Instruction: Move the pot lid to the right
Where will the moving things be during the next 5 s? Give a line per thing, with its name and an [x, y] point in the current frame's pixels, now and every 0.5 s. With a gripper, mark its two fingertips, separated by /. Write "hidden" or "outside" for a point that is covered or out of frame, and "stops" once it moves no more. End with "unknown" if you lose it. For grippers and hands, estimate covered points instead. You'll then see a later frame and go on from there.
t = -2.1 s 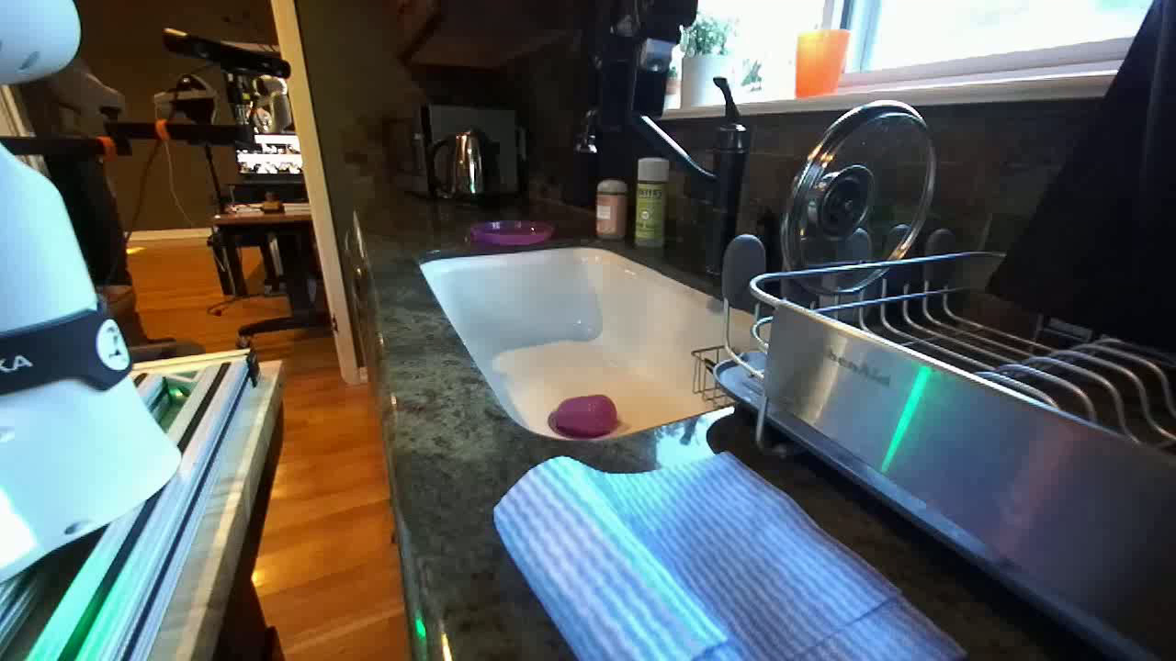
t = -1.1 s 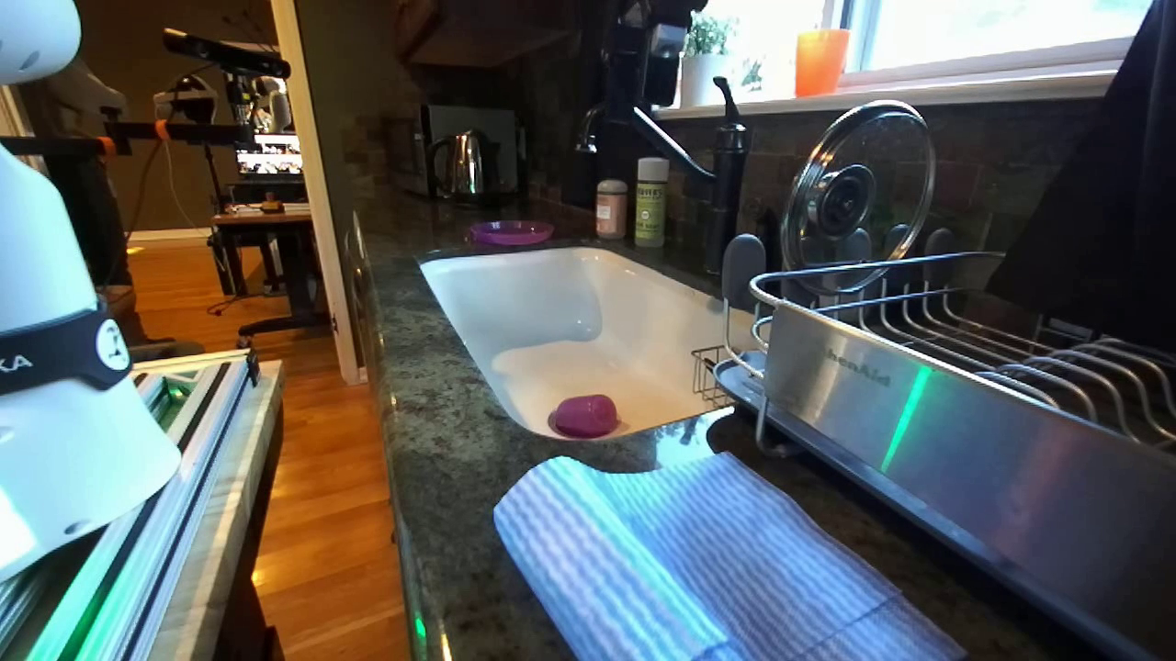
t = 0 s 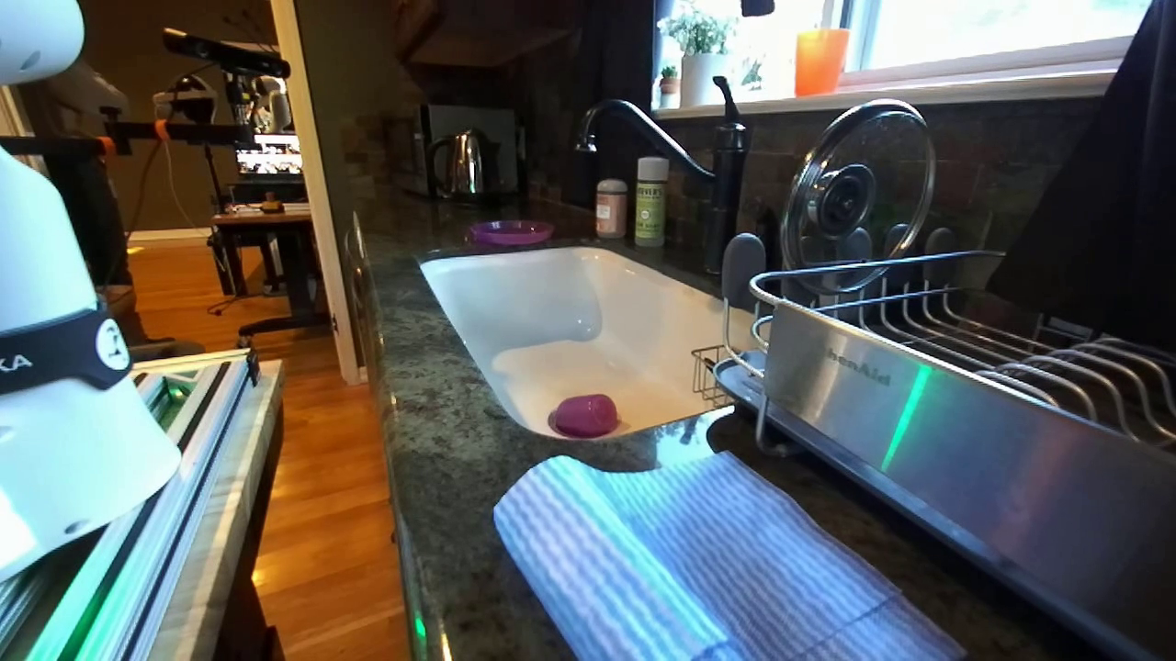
glass pot lid: [858, 198] [858, 198] [858, 198] [858, 198] [858, 198] [858, 198] [858, 198] [875, 164] [892, 130] [876, 91] [756, 44]
black robot gripper: [676, 7]/[757, 15] outside [815, 24]/[933, 48] [840, 31]/[951, 68] [844, 58]/[936, 110] [859, 94]/[927, 133] [867, 132]/[888, 145] [882, 94]/[905, 105] [897, 56]/[922, 65] [910, 26]/[935, 33] outside

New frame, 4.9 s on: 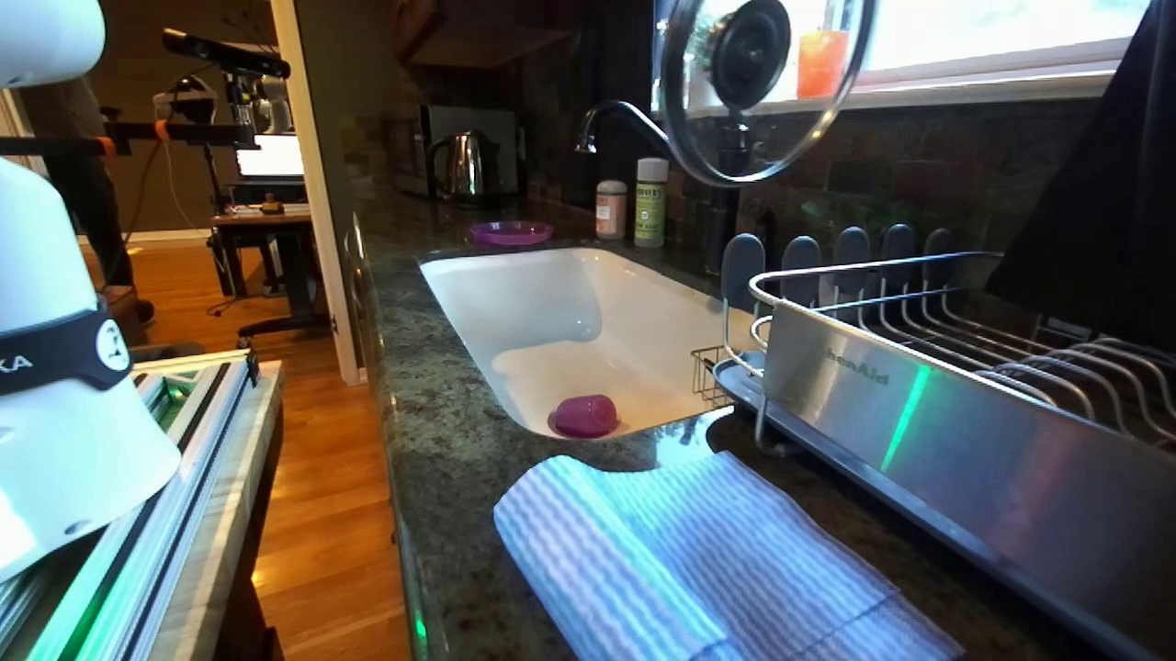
glass pot lid: [768, 50] [723, 27] [906, 36] [1106, 47] [1140, 69] [1163, 92] [1152, 133] [1120, 183] [1114, 218] [1125, 244] [1118, 267]

